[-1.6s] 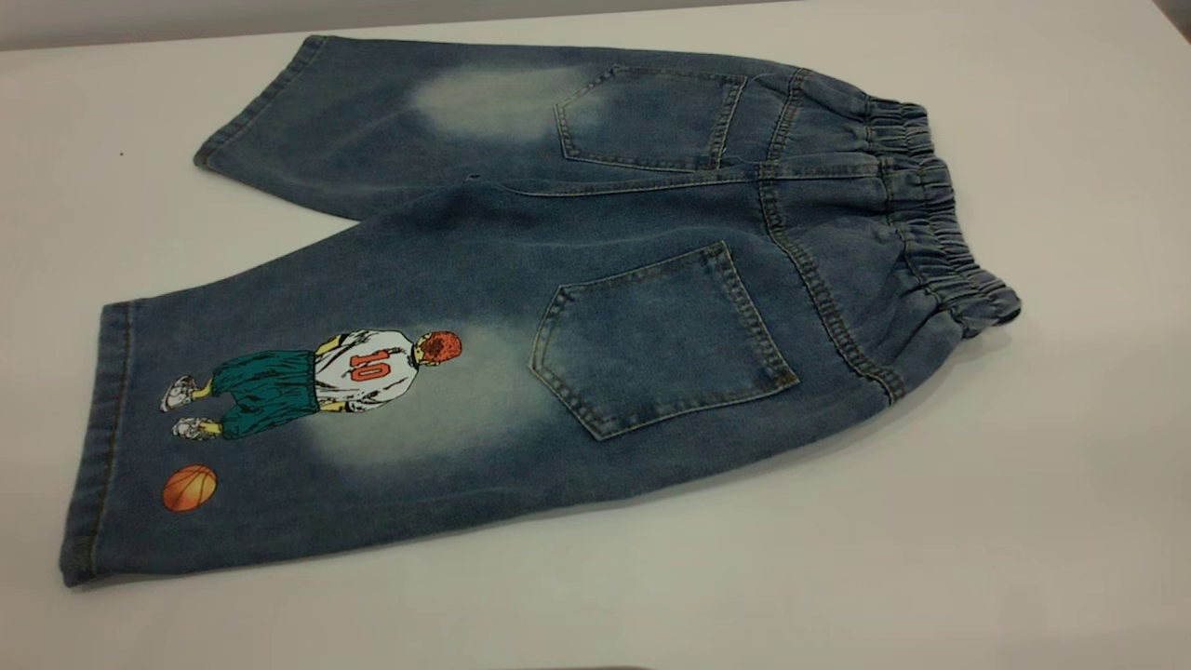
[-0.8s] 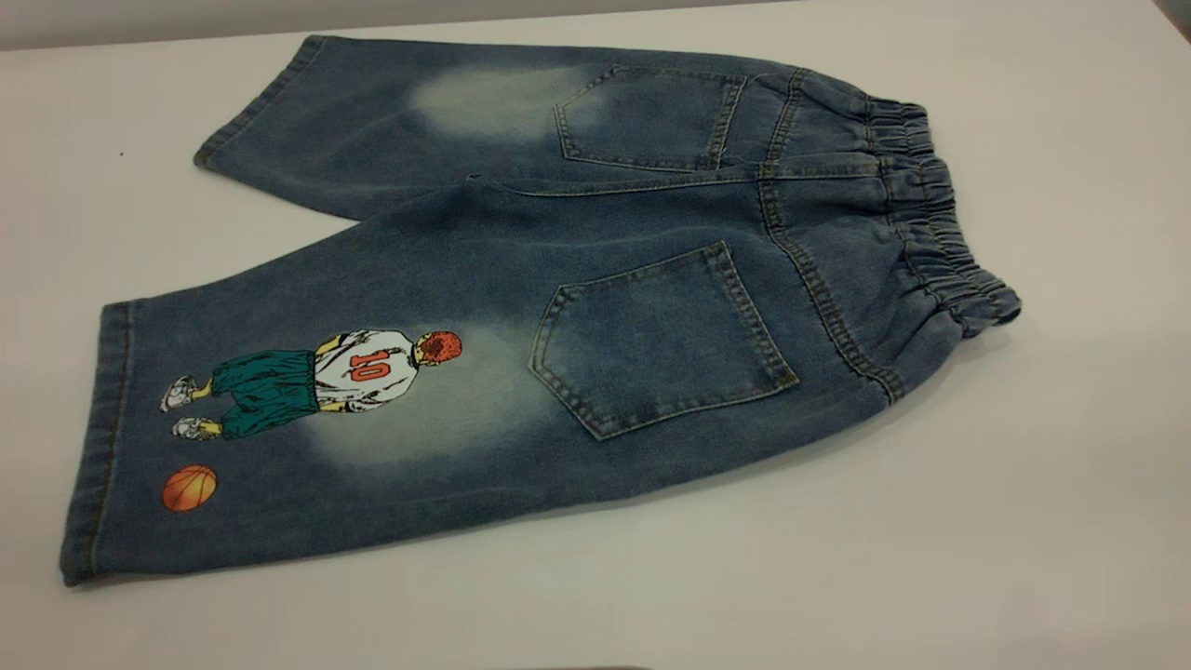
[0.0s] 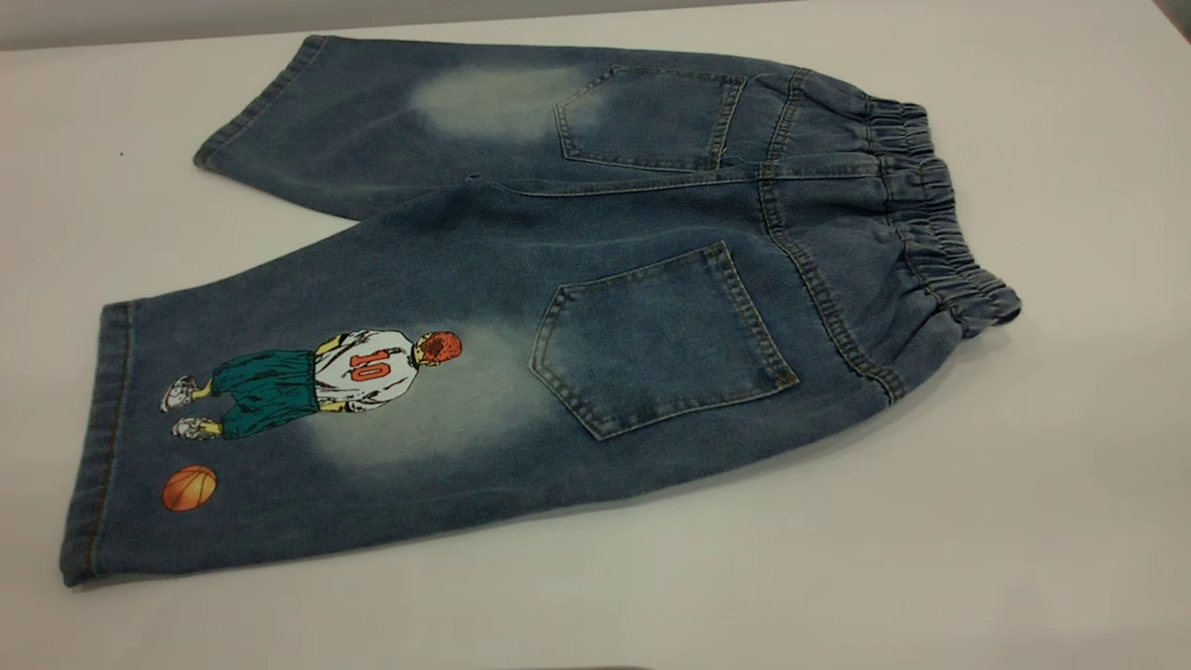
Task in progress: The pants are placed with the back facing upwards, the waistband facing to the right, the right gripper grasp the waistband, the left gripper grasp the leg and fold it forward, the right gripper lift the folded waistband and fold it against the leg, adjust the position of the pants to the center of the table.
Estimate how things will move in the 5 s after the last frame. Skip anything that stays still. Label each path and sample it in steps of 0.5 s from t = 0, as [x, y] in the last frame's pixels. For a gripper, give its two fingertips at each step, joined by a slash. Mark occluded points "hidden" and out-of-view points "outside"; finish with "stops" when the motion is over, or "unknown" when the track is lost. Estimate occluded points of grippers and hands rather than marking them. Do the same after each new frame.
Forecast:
left gripper: outside outside outside outside [44, 100]/[0, 141] [69, 42]/[0, 83] [70, 22]/[0, 63] [69, 21]/[0, 61] [94, 57]/[12, 97] [161, 182]/[62, 218] [204, 295]/[111, 329]
right gripper: outside outside outside outside outside [974, 162]/[1080, 244] [904, 255]/[996, 333] [890, 279]/[963, 345] [902, 286]/[944, 324] [908, 302]/[936, 325] [905, 290]/[953, 328]

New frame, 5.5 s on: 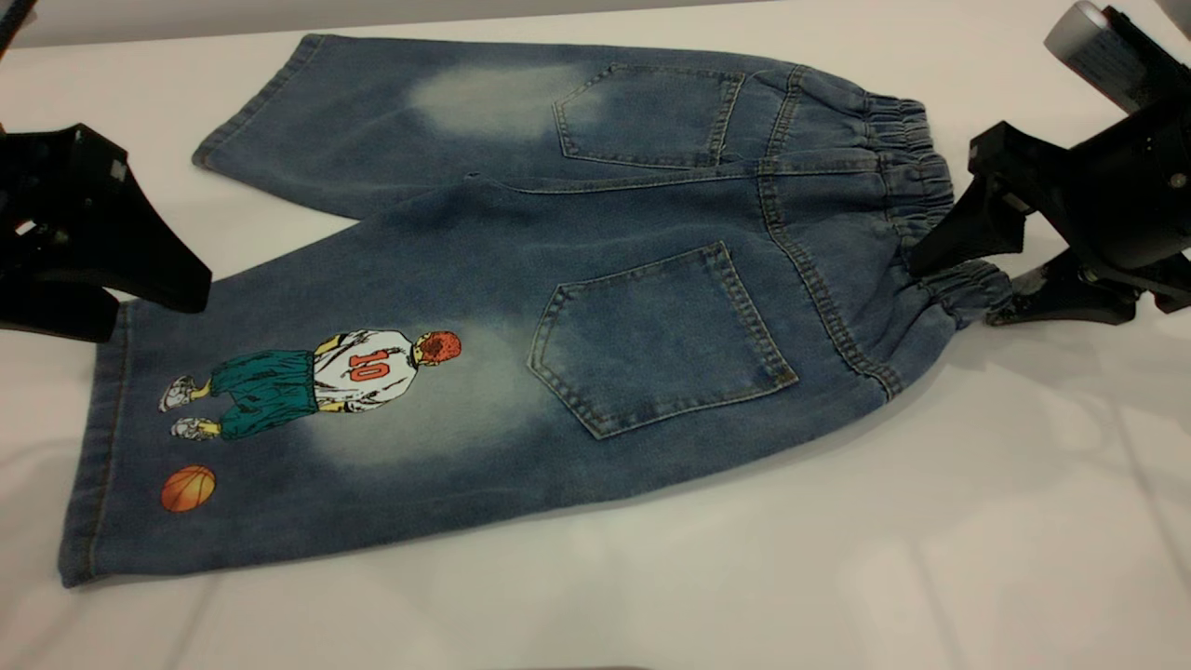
blue denim pants: [528, 303] [524, 303] [521, 303] [517, 303] [517, 303] [515, 303] [535, 294] [593, 274] [592, 231] [573, 174] [591, 135]
left gripper: [203, 298]/[108, 331] [146, 382]/[69, 411] [90, 467]/[31, 491] [53, 540]/[0, 559] [88, 562]/[6, 576] [87, 549]/[21, 558] [50, 459]/[24, 469] [18, 315]/[4, 340] [102, 199]/[86, 217] [231, 57]/[212, 69] [290, 7]/[272, 17]
right gripper: [910, 266]/[986, 318] [913, 275]/[972, 314] [915, 285]/[957, 310] [917, 292]/[945, 307] [917, 292]/[945, 307] [915, 292]/[943, 307] [937, 280]/[967, 296] [1006, 249]/[1034, 267] [996, 196]/[1022, 214] [962, 110]/[985, 126] [948, 42]/[972, 60]

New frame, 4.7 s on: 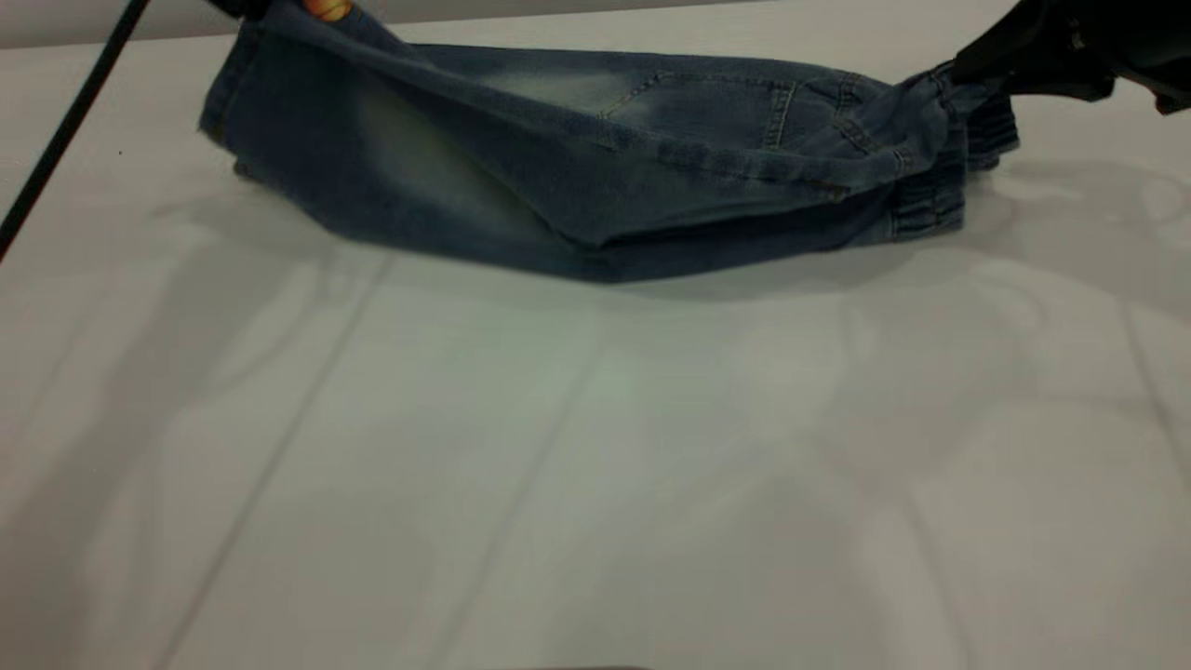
blue denim pants: [573, 147] [604, 126] [629, 102] [642, 106] [633, 113] [633, 113] [633, 113] [629, 114] [622, 115] [623, 116] [635, 116]
left gripper: [264, 4]/[246, 15] [310, 10]/[292, 20] [341, 33]/[324, 45] [355, 21]/[299, 18] [361, 26]/[279, 11] [403, 28]/[320, 15] [445, 29]/[361, 18] [509, 41]/[424, 31] [602, 66]/[517, 54] [626, 87]/[546, 74] [566, 104]/[492, 91]
right gripper: [951, 73]/[975, 89] [946, 20]/[971, 38] [971, 0]/[996, 19] [968, 0]/[1008, 6] [983, 0]/[1016, 15] [967, 22]/[1012, 58] [951, 44]/[1007, 101] [945, 55]/[999, 112] [954, 55]/[986, 85] [958, 54]/[979, 69] outside

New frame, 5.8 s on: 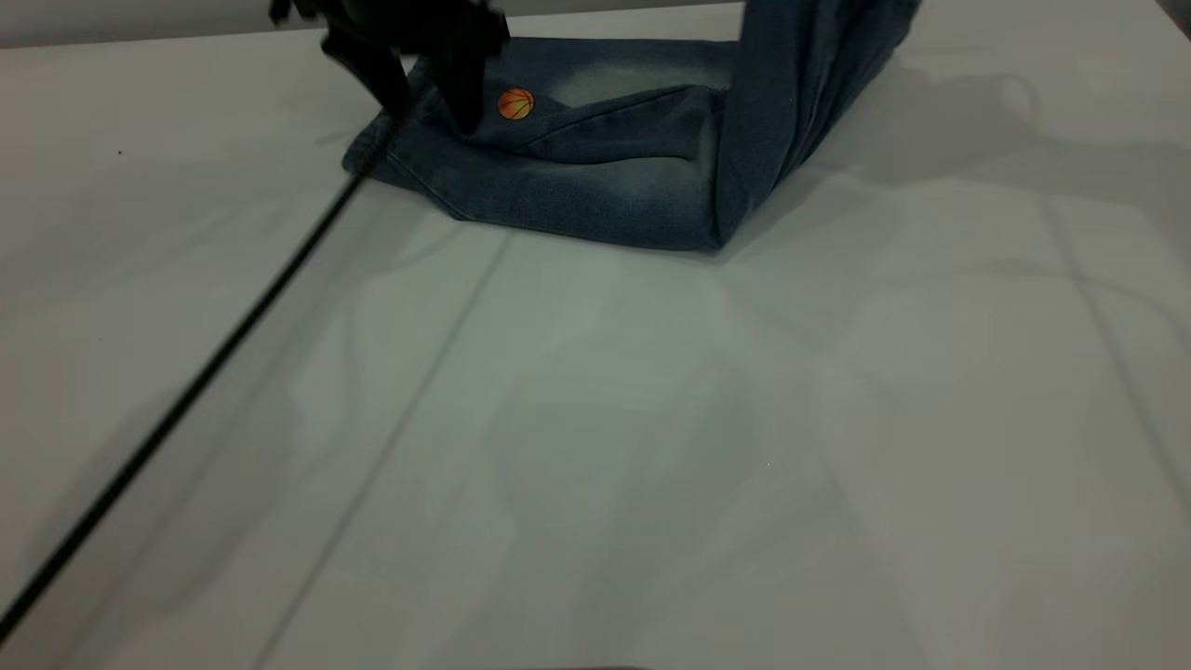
blue denim pants: [655, 117] [622, 111] [588, 104] [550, 113] [527, 121] [532, 124] [537, 126] [549, 128] [587, 125] [608, 123] [608, 123]
left gripper: [469, 130]/[406, 117] outside outside outside outside outside outside [503, 173]/[462, 143] [569, 110]/[511, 74] [607, 74]/[538, 35] outside
right gripper: outside outside outside outside [575, 2]/[700, 2] [649, 39]/[762, 46] [724, 76]/[825, 90] [796, 94]/[888, 112] [857, 34]/[955, 50] [891, 0]/[992, 15] outside

